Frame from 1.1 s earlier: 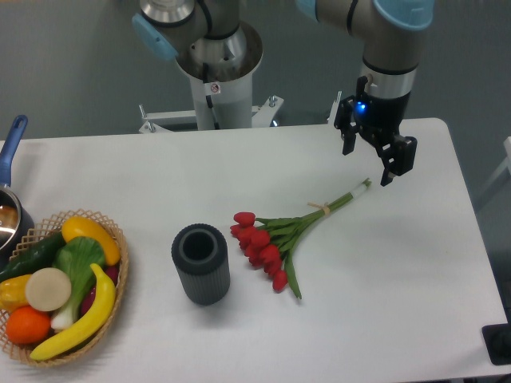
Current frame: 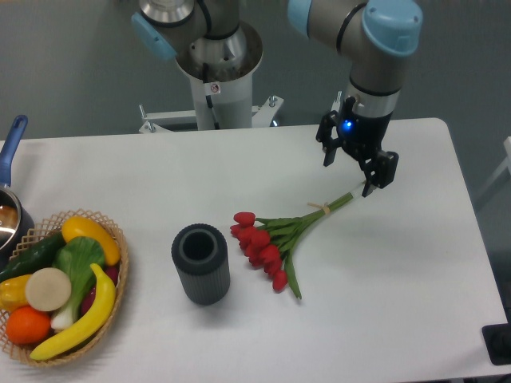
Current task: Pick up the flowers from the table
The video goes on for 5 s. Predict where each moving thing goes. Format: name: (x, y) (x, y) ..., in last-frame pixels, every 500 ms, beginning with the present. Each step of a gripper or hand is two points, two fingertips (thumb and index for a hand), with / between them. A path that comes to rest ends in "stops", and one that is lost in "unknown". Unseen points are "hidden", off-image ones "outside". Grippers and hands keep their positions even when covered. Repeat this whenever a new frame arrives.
dark gray ribbed vase: (201, 264) (201, 264) (201, 264) (200, 268) (199, 274) (198, 281) stops
human hand: outside outside (197, 364)/(233, 323) (195, 368)/(228, 333) (192, 376)/(219, 350) (188, 381)/(210, 367) outside outside outside outside outside
gripper: (366, 192)/(330, 165) (341, 211)/(308, 181) (326, 221)/(295, 192) (321, 232)/(290, 206) (316, 235)/(287, 208) (311, 235)/(283, 207) (305, 235)/(277, 207) (301, 234)/(281, 214) (302, 234)/(288, 221) (307, 231)/(295, 220) (302, 226)/(288, 215)

